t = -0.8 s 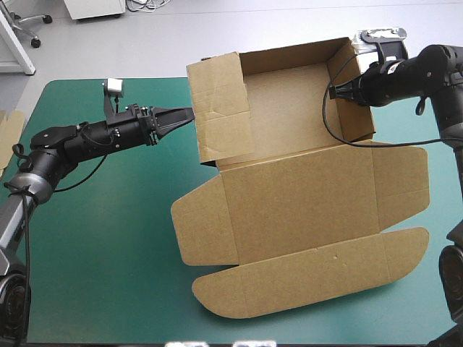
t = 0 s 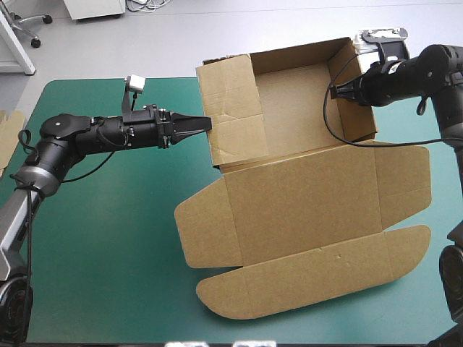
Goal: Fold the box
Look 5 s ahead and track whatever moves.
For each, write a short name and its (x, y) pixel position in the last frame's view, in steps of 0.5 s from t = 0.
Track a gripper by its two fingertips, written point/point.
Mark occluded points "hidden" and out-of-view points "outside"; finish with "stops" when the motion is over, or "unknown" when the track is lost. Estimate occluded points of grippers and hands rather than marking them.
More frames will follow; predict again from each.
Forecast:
brown cardboard box: (299, 182) (292, 177) (289, 175) (284, 177) (277, 186) (272, 192) (276, 200) (272, 197) (264, 197) (255, 198) (252, 204)
left gripper: (211, 120)/(211, 127) (209, 116)/(209, 122) (216, 108)/(215, 114) (216, 102)/(216, 108) (213, 107)/(212, 112) (208, 110)/(207, 115) (207, 118)/(206, 123) (212, 127)/(210, 132) (207, 129)/(205, 134) (200, 130)/(198, 135) (200, 138)/(199, 143)
right gripper: (349, 93)/(354, 95) (348, 93)/(353, 95) (346, 95)/(351, 96) (342, 101)/(347, 102) (333, 108)/(338, 110) (329, 116)/(334, 117) (325, 123)/(330, 123) (325, 122)/(330, 123) (320, 126)/(325, 127) (314, 131)/(319, 132) (309, 139)/(314, 141)

